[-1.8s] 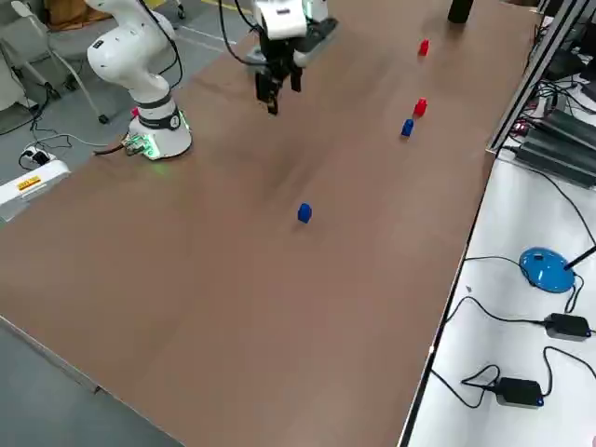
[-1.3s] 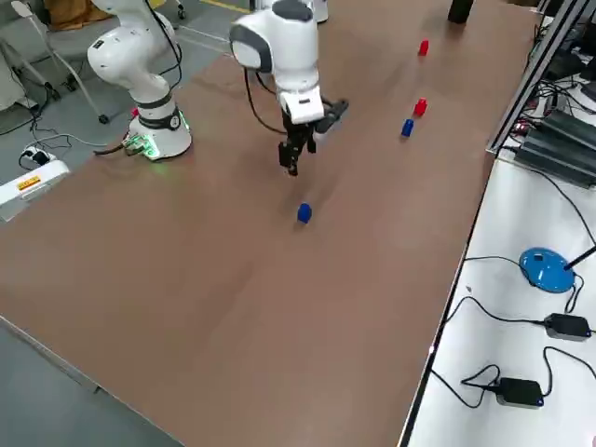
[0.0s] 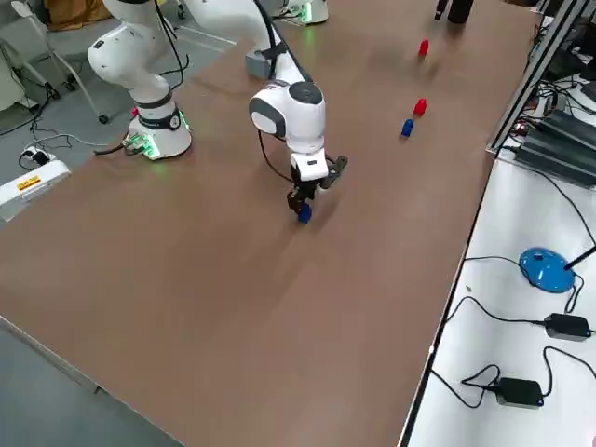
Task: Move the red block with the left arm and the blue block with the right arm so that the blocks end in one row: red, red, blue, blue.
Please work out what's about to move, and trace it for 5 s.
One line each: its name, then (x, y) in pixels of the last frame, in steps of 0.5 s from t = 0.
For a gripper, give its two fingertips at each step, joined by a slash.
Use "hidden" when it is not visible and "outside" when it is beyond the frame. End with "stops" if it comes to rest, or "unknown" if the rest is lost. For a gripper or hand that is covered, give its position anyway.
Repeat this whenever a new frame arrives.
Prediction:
blue block: (304, 213) (304, 213) (304, 213) (304, 214) (305, 214) (307, 213) (309, 211) (313, 207) (321, 200) (330, 192) (339, 185)
red block: (424, 47) (424, 47) (424, 47) (424, 47) (424, 48) (424, 48) (424, 48) (425, 49) (425, 53) (428, 60) (429, 67)
left gripper: (298, 214)/(312, 198) (299, 217)/(311, 203) (301, 216)/(309, 207) (302, 215)/(308, 208) (303, 214)/(309, 207) (305, 212)/(311, 206) (307, 211)/(313, 204) (311, 206)/(317, 200) (318, 199)/(324, 193) (328, 192)/(333, 186) (337, 185)/(343, 180)
right gripper: (437, 20)/(443, 11) (435, 23)/(441, 16) (431, 31)/(435, 26) (426, 39)/(429, 36) (424, 45)/(427, 41) (424, 46)/(427, 42) (424, 46)/(427, 42) (425, 48)/(427, 44) (425, 51)/(428, 47) (427, 58)/(430, 54) (428, 65)/(431, 61)

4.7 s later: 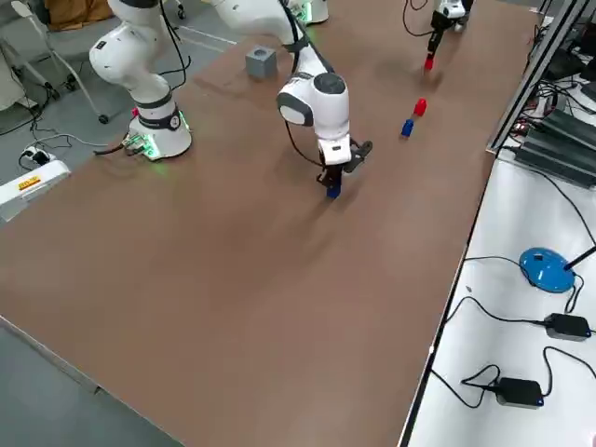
blue block: (333, 189) (343, 183) (352, 177) (358, 173) (363, 169) (369, 165) (376, 159) (380, 156) (383, 153) (387, 150) (390, 148)
red block: (429, 62) (428, 70) (427, 78) (428, 82) (429, 85) (431, 88) (427, 92) (427, 93) (428, 93) (434, 94) (435, 94)
left gripper: (332, 189)/(337, 183) (341, 183)/(346, 177) (350, 176)/(356, 171) (357, 172)/(362, 166) (362, 168)/(367, 162) (368, 164)/(372, 158) (375, 158)/(380, 153) (379, 154)/(384, 149) (382, 151)/(387, 146) (386, 148)/(390, 143) (389, 146)/(394, 142)
right gripper: (428, 61)/(431, 57) (428, 68)/(430, 64) (427, 75)/(429, 71) (428, 79)/(431, 75) (429, 82)/(432, 78) (431, 85)/(434, 81) (427, 89)/(430, 85) (427, 90)/(430, 86) (428, 90)/(431, 87) (434, 91)/(437, 87) (437, 83)/(445, 77)

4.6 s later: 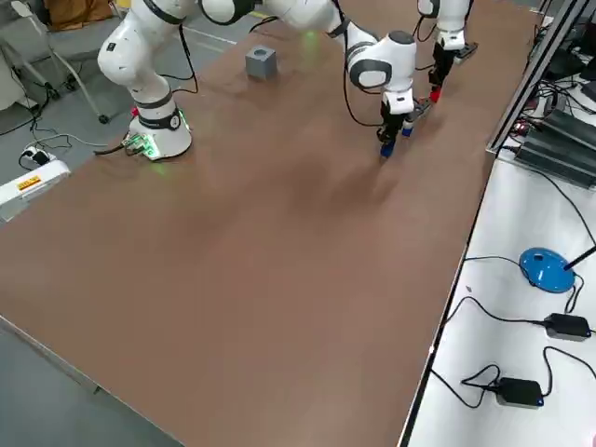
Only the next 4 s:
left gripper: (386, 147)/(391, 142) (390, 146)/(395, 141) (392, 146)/(398, 140) (390, 148)/(400, 138) (386, 144)/(400, 131) (372, 122)/(390, 107) (356, 102)/(377, 86) (330, 98)/(351, 79) (305, 93)/(326, 72)
right gripper: (435, 91)/(438, 88) (438, 81)/(446, 75) (441, 74)/(453, 64) outside outside outside outside outside outside

